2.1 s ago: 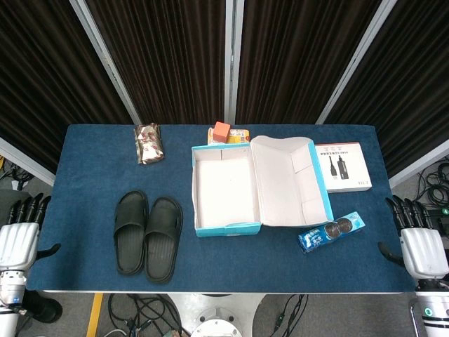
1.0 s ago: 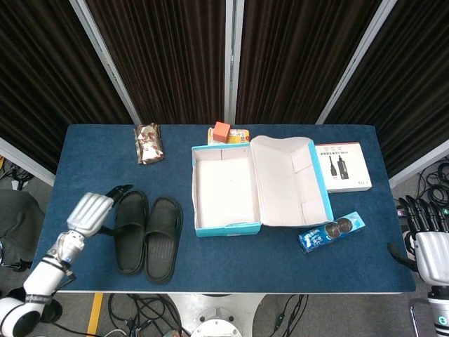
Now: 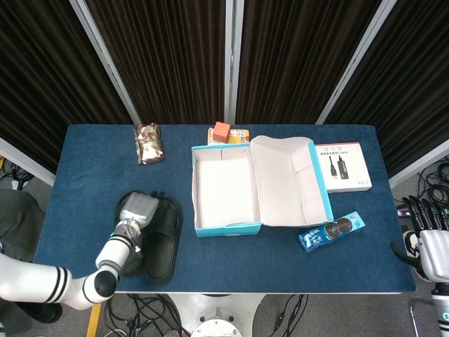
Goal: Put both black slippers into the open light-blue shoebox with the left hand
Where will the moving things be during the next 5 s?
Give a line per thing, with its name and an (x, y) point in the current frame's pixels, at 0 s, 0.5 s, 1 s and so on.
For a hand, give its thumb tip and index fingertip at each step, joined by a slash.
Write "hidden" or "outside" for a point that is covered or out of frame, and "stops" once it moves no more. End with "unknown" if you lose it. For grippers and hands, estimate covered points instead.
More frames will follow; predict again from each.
black slipper: (163, 239) (163, 239) (163, 239) (162, 238) (158, 220) (160, 196) (190, 173) (218, 174) (229, 173) (233, 173) (237, 185)
left robot hand: (156, 230)/(164, 194) (160, 230)/(170, 200) (163, 229)/(170, 208) (163, 227)/(167, 209) (156, 212)/(159, 189) (152, 196)/(157, 164) (176, 172)/(180, 137) (204, 171)/(208, 139) (215, 171)/(219, 140) (221, 174)/(223, 143) (226, 185)/(228, 156)
right robot hand: (391, 243)/(403, 198) (391, 243)/(403, 198) (393, 244)/(405, 199) (394, 244)/(406, 199) (395, 243)/(407, 199) (398, 239)/(410, 193) (402, 230)/(414, 184) stops

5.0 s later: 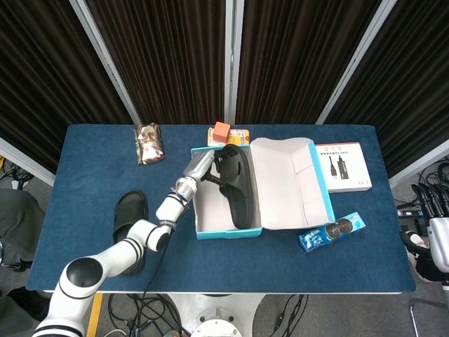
black slipper: (130, 232) (130, 232) (130, 232) (130, 232) (130, 232) (130, 232) (130, 232) (130, 232) (129, 227) (129, 211) (150, 172)
left robot hand: (226, 185)/(228, 156) (226, 189)/(228, 161) (224, 192)/(228, 162) (221, 191)/(230, 155) (219, 190)/(228, 147) (157, 184)/(161, 137) (127, 207)/(133, 167) (124, 223)/(130, 193) (120, 222)/(123, 195) (118, 208)/(117, 179) (136, 173)/(132, 141)
right robot hand: (401, 232)/(412, 185) (400, 231)/(410, 185) (399, 231)/(410, 184) (400, 231)/(409, 185) (398, 232)/(408, 185) (398, 232)/(408, 185) (394, 231)/(404, 185) (392, 232)/(401, 186) stops

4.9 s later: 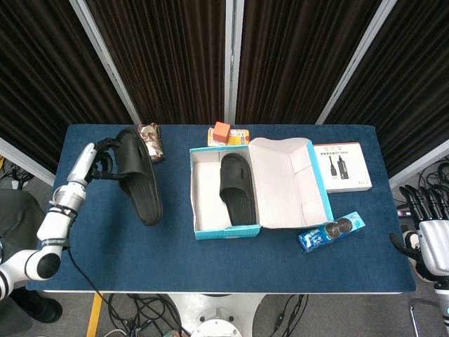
black slipper: (138, 176) (196, 159) (210, 163) (211, 173) (210, 183) (210, 188) stops
left robot hand: (124, 176)/(120, 145) (182, 159)/(181, 126) (197, 164)/(197, 132) (201, 176)/(200, 143) (201, 186)/(201, 155) (199, 191)/(201, 161) (201, 191)/(204, 163) (201, 192)/(203, 164) (201, 196)/(201, 166) (202, 199)/(205, 159) (200, 197)/(207, 155)

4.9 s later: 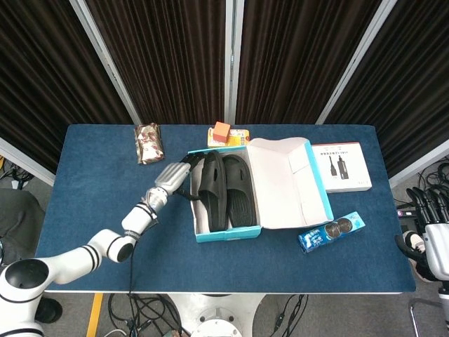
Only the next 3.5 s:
left robot hand: (199, 198)/(206, 155) (205, 194)/(213, 152) (214, 194)/(222, 156) (210, 195)/(215, 160) (210, 196)/(210, 163) (205, 190)/(205, 156) (147, 177)/(147, 142) (78, 210)/(67, 176)
right robot hand: (396, 235)/(407, 189) (395, 236)/(406, 189) (395, 236)/(406, 190) (393, 235)/(404, 189) (393, 236)/(403, 190) (394, 237)/(405, 190) (397, 238)/(409, 192) (387, 248)/(398, 203)

